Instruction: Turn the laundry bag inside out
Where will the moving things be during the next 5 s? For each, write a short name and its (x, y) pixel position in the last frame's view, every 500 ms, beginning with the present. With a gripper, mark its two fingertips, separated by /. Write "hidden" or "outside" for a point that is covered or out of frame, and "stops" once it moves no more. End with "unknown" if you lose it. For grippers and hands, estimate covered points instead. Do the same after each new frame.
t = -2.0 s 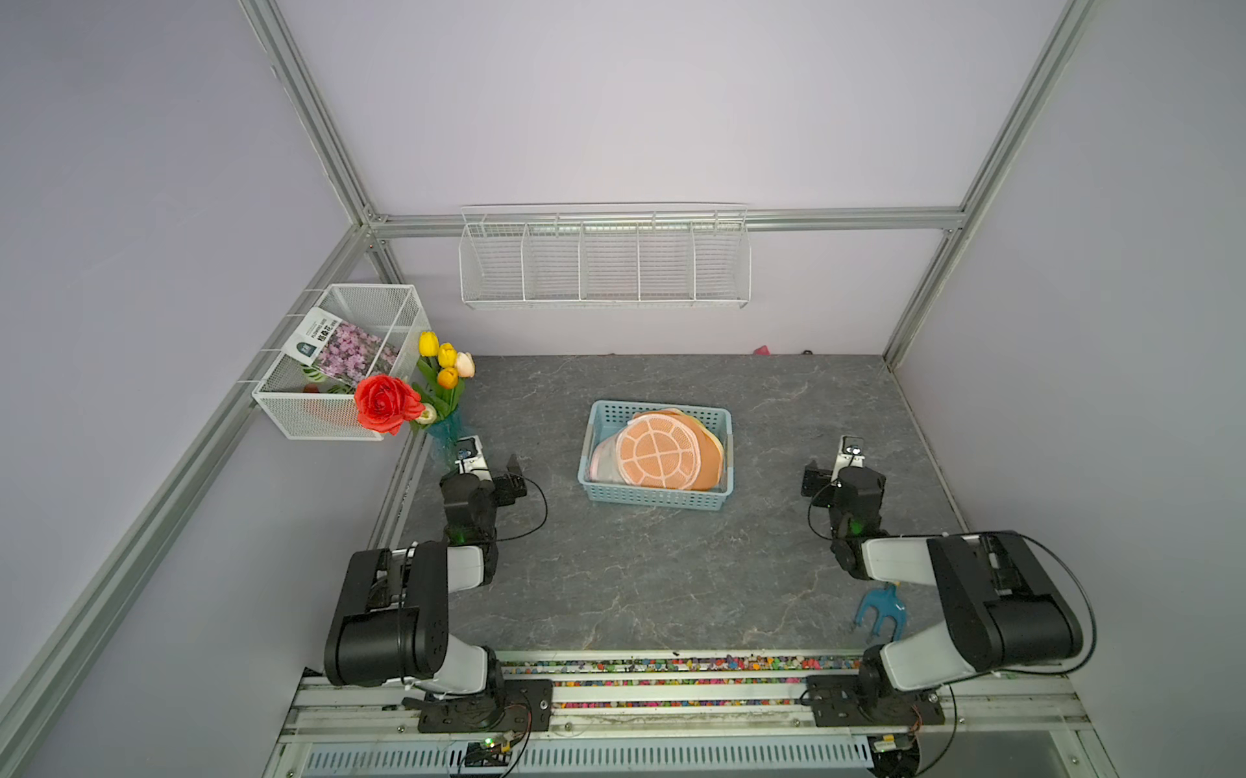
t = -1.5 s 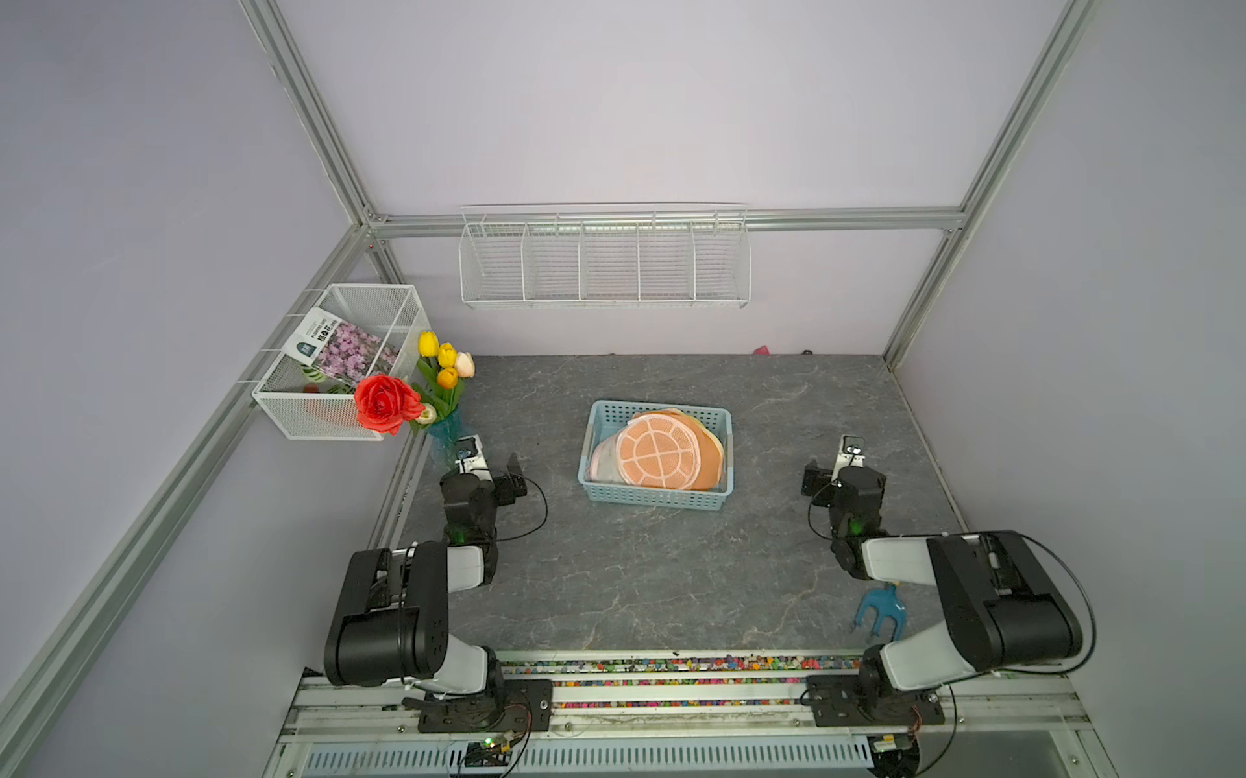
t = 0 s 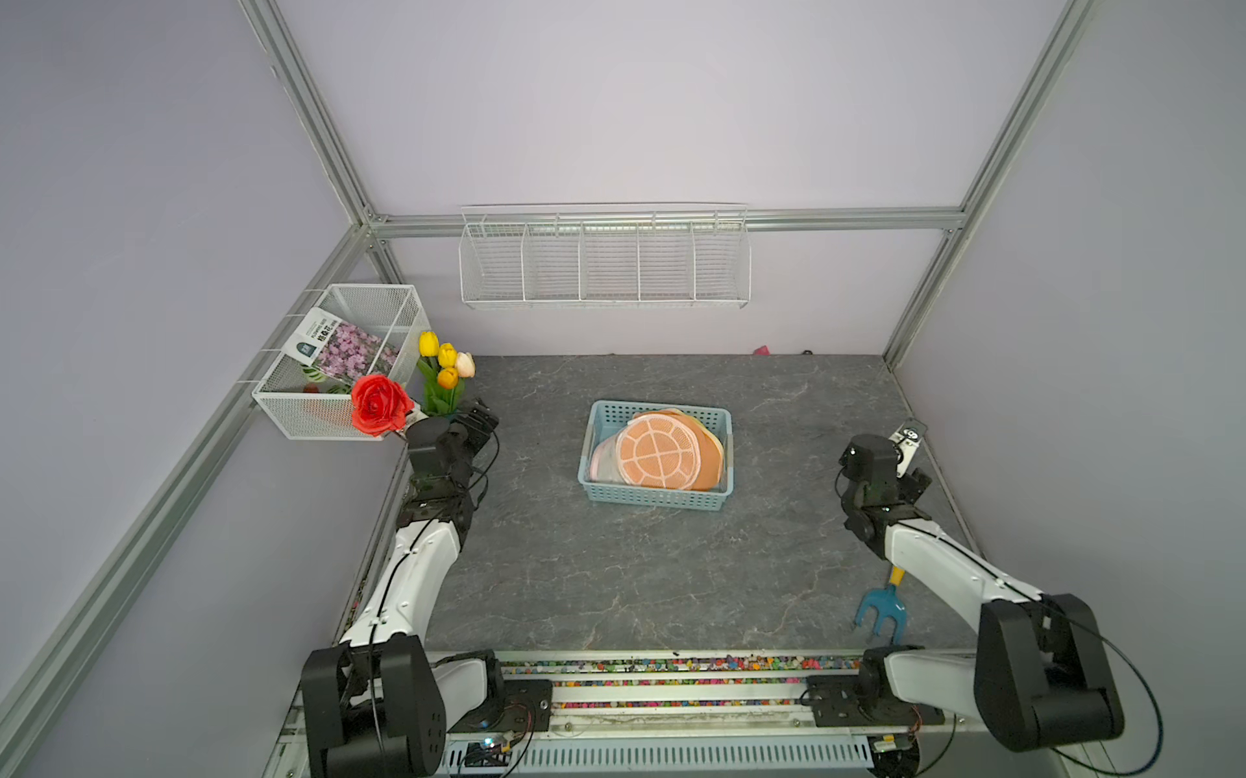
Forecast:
orange mesh laundry bag: (668, 449) (668, 449) (668, 449) (666, 449) (660, 444) (647, 416) (643, 418) (657, 414) (676, 406) (683, 409) (683, 414)
robot's left gripper: (450, 433)/(480, 397) (503, 431)/(519, 394) (567, 437)/(597, 412) (564, 461)/(598, 439) (575, 474)/(615, 460) (573, 447)/(620, 441) (578, 436)/(625, 432) (597, 428)/(610, 425) (625, 405)/(627, 404) (640, 411)/(642, 409) (641, 414)/(643, 413)
robot's right gripper: (869, 442)/(914, 469) (839, 442)/(876, 463) (731, 453)/(762, 460) (683, 453)/(707, 458) (682, 453)/(683, 454) (669, 406)/(670, 407) (667, 419)/(669, 419) (664, 421)/(666, 422) (688, 410)/(712, 414) (680, 427)/(707, 406) (657, 443)/(679, 414)

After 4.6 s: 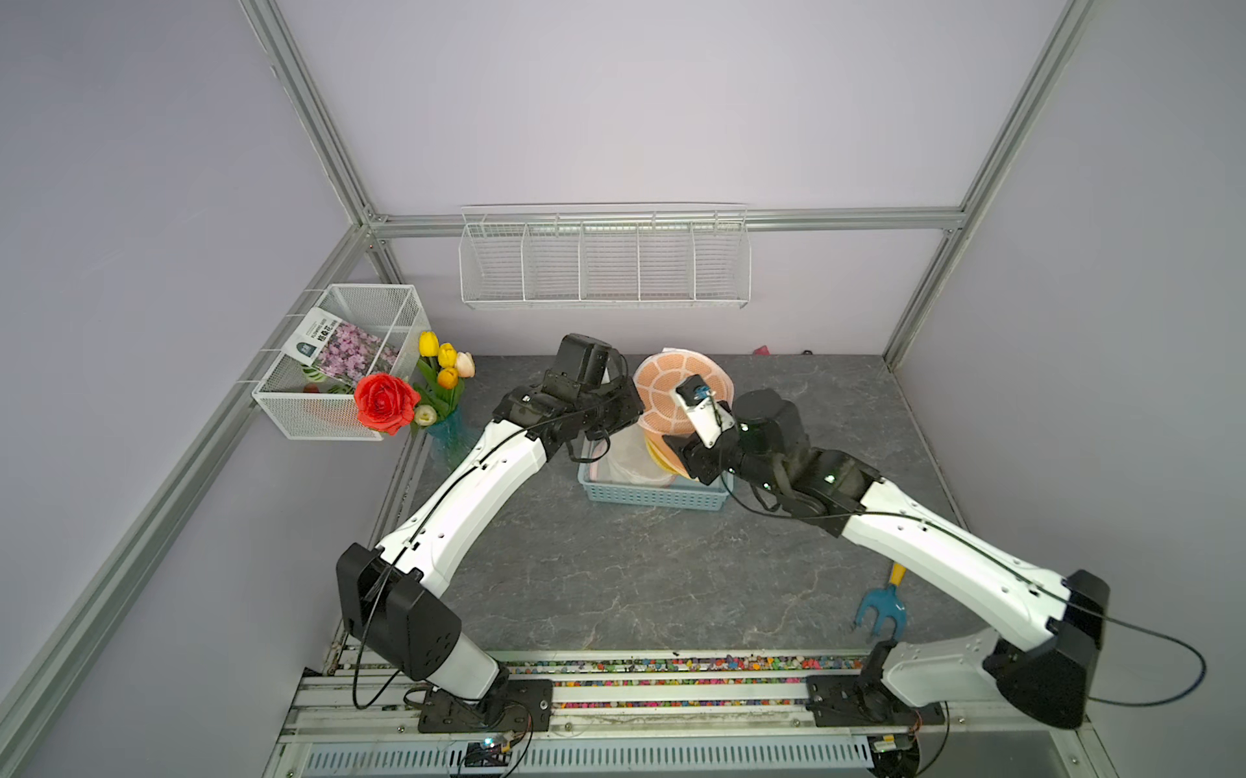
orange mesh laundry bag: (683, 410) (683, 414) (682, 414) (681, 414) (676, 418) (654, 428) (662, 424) (667, 423) (666, 436) (667, 435) (676, 432)
robot's left gripper: (641, 409)/(643, 407) (642, 413)/(644, 412) (641, 411)/(643, 410) (643, 402)/(645, 401) (646, 401)/(648, 400) (624, 388)/(648, 374) (596, 419)/(622, 411) (652, 438)/(670, 438) (652, 445)/(676, 446) (618, 449)/(648, 443) (624, 438)/(650, 438)
robot's right gripper: (665, 437)/(690, 413) (658, 445)/(679, 415) (662, 435)/(676, 415) (679, 442)/(701, 416) (680, 436)/(698, 417) (683, 410)/(685, 408) (706, 371)/(709, 371) (699, 414)/(700, 413) (691, 431)/(691, 430) (700, 437)/(700, 437) (708, 433)/(709, 432)

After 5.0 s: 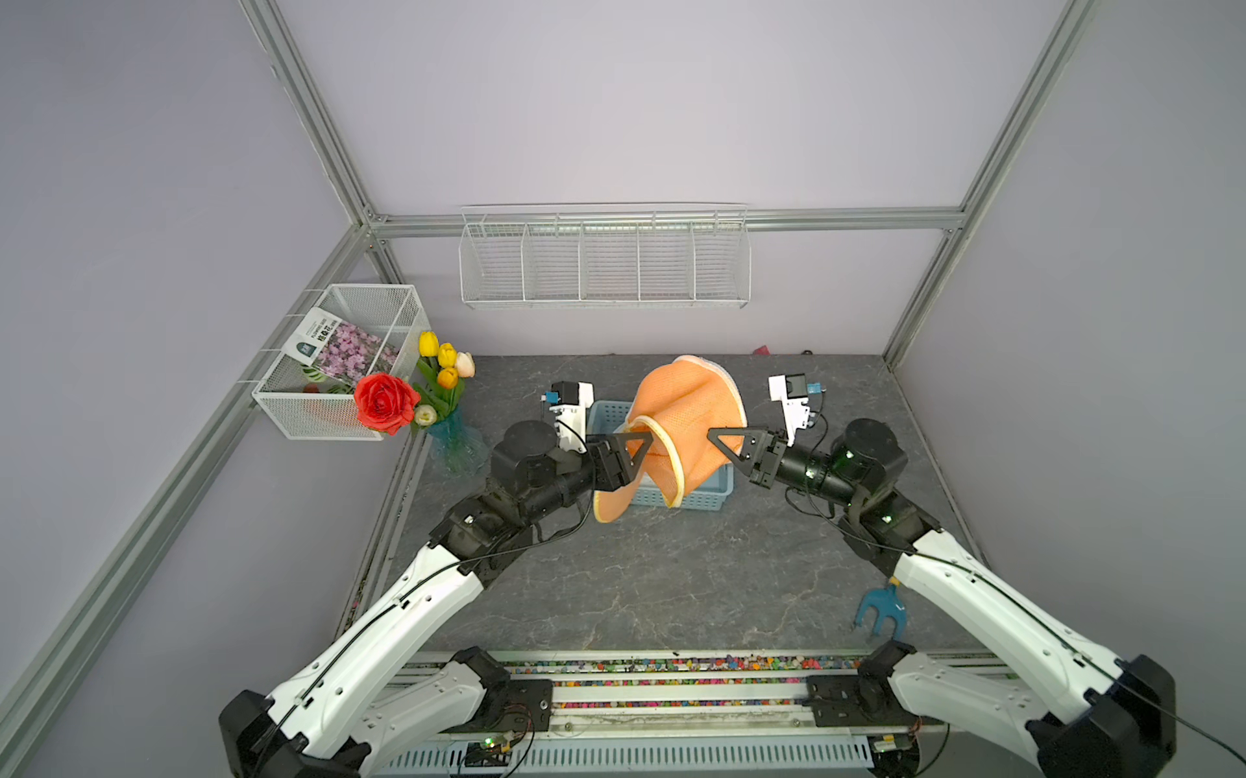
orange mesh laundry bag: (676, 432) (676, 430) (676, 428) (675, 426) (669, 431) (662, 480) (662, 505) (664, 517) (666, 514) (653, 499) (646, 507)
robot's left gripper: (624, 438)/(650, 438) (644, 443)/(660, 443) (641, 436)/(657, 434) (644, 438)/(658, 436) (641, 441)/(642, 440) (641, 474)/(643, 474) (652, 499)/(654, 500) (653, 505)/(655, 506) (656, 509)/(658, 510) (634, 514)/(636, 516) (596, 489)/(598, 490)
robot's right gripper: (708, 433)/(709, 432) (707, 430)/(708, 429) (706, 427)/(706, 426) (703, 425)/(703, 425) (698, 431)/(699, 431) (719, 447)/(735, 435) (664, 491)/(680, 473) (658, 504)/(669, 489) (675, 460)/(675, 459) (698, 434)/(699, 433) (697, 479)/(698, 479)

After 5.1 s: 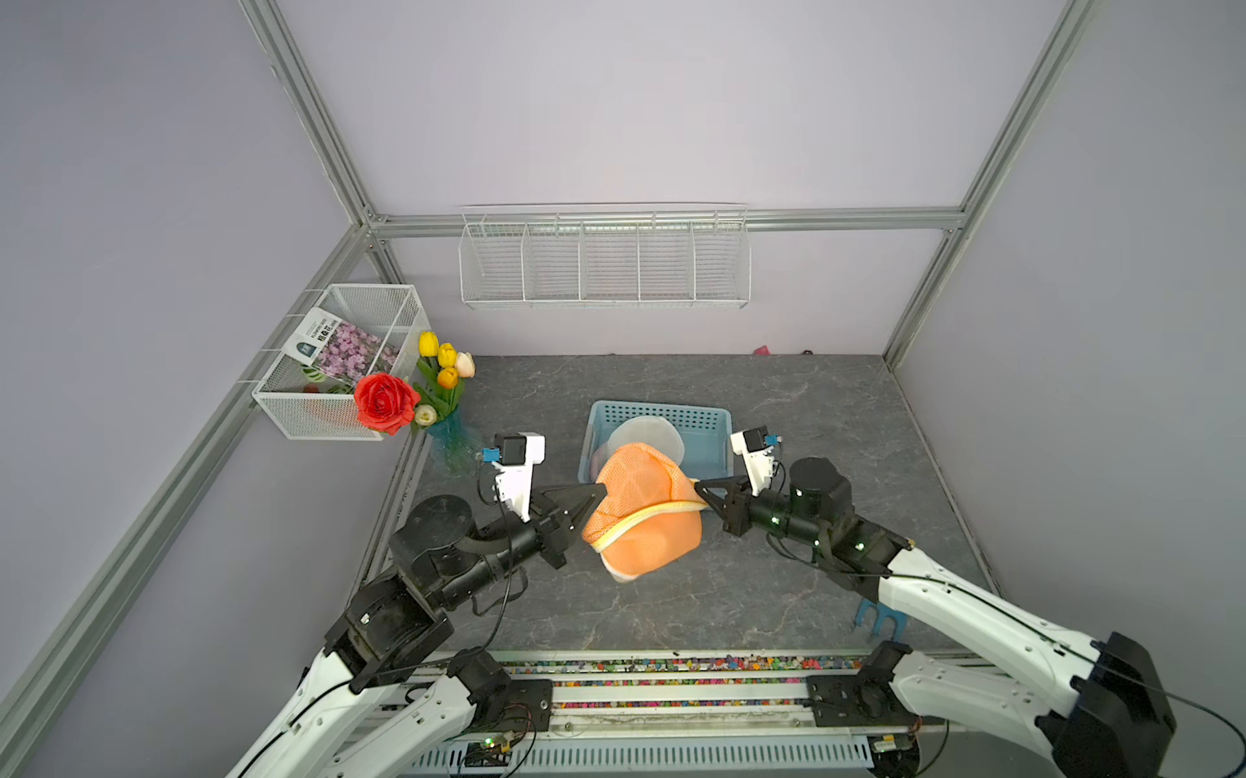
orange mesh laundry bag: (644, 510) (664, 477) (668, 473) (664, 502) (660, 523) (658, 540) (658, 519) (654, 524) (650, 537) (640, 535) (629, 516)
robot's left gripper: (599, 485)/(601, 486) (622, 461)/(624, 462) (634, 463)/(637, 465) (639, 494)/(641, 496) (634, 518)/(635, 520) (637, 531)/(638, 534) (622, 505)/(624, 507) (589, 477)/(621, 497) (619, 485)/(649, 508) (641, 500)/(644, 501) (617, 487)/(619, 489)
robot's right gripper: (696, 486)/(697, 486) (704, 469)/(708, 468) (699, 464)/(712, 453) (665, 487)/(674, 471) (677, 488)/(685, 472) (684, 507)/(685, 478) (683, 492)/(683, 492) (678, 498)/(678, 497) (671, 510)/(671, 509) (657, 501)/(664, 488) (661, 486)/(683, 476)

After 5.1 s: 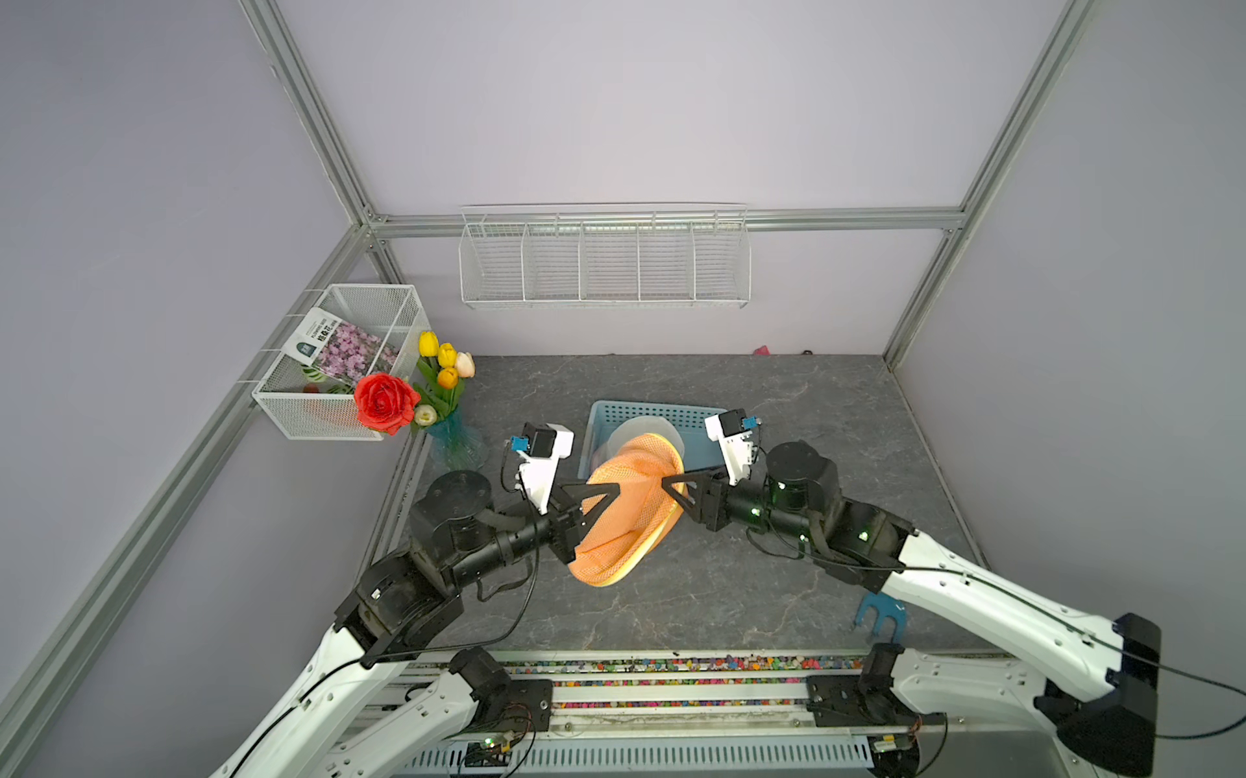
orange mesh laundry bag: (627, 512) (621, 521) (610, 495) (595, 462) (586, 452) (581, 456) (583, 469) (594, 495) (605, 521) (614, 541) (621, 550)
robot's left gripper: (615, 485)/(618, 487) (604, 488)/(606, 489) (586, 456)/(589, 456) (571, 433)/(574, 434) (561, 429)/(565, 429) (559, 430)/(563, 430) (568, 455)/(570, 454) (582, 490)/(584, 490) (608, 513)/(610, 513) (602, 522)/(604, 523) (604, 526)/(606, 527)
robot's right gripper: (663, 482)/(674, 478) (655, 494)/(656, 494) (670, 492)/(685, 484) (621, 514)/(633, 509) (620, 512)/(631, 504) (609, 508)/(609, 508) (622, 500)/(623, 500) (659, 458)/(660, 458) (657, 485)/(669, 485) (700, 473)/(709, 466) (672, 505)/(674, 498)

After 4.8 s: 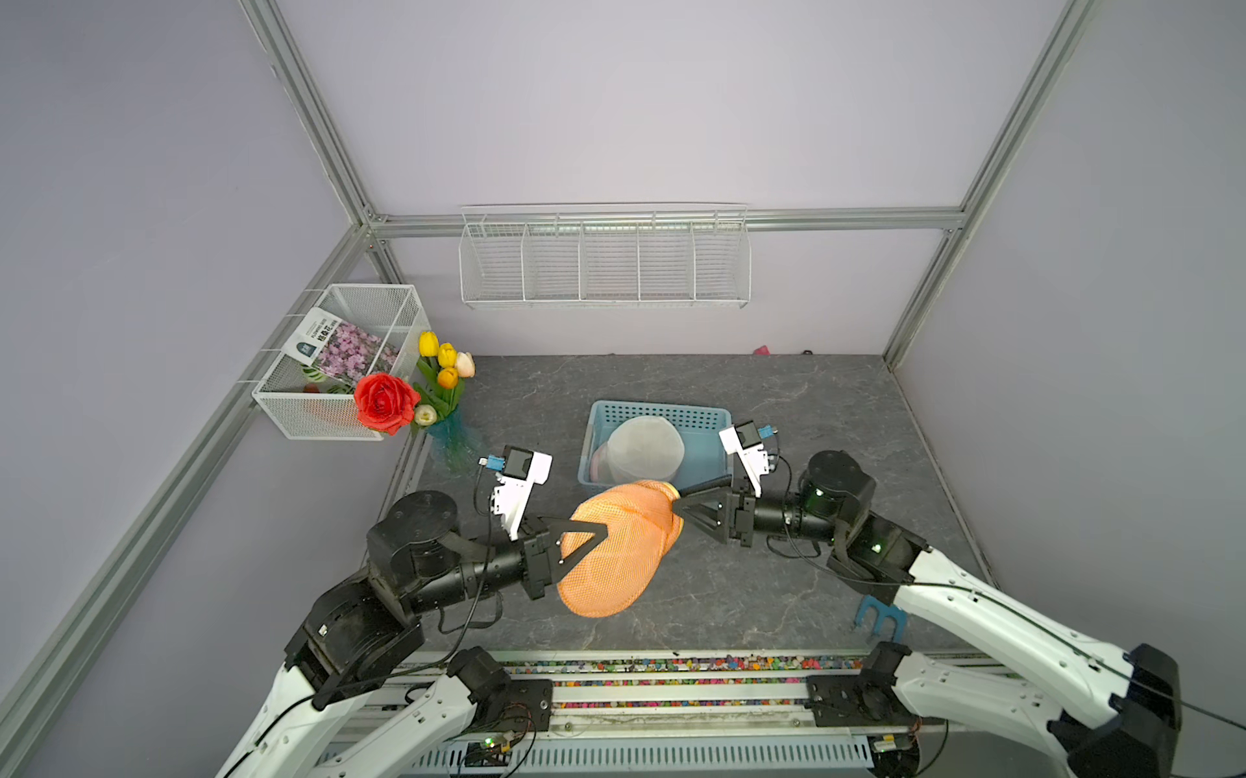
orange mesh laundry bag: (617, 547) (627, 555) (637, 562) (607, 520) (585, 485) (578, 481) (578, 491) (590, 519) (607, 502) (614, 512) (617, 515)
robot's left gripper: (604, 527)/(606, 528) (606, 528)/(608, 529) (631, 542)/(631, 544) (570, 480)/(570, 480) (569, 454)/(570, 452) (561, 451)/(562, 448) (558, 455)/(559, 452) (539, 485)/(549, 471) (597, 524)/(612, 525) (566, 514)/(588, 526) (557, 524)/(583, 534)
robot's right gripper: (672, 505)/(677, 496) (679, 493)/(679, 493) (654, 483)/(654, 482) (682, 478)/(698, 471) (629, 513)/(650, 478) (569, 537)/(596, 491) (565, 496)/(567, 494) (636, 453)/(638, 450) (652, 448)/(653, 446) (650, 457)/(651, 455) (659, 456)/(661, 454)

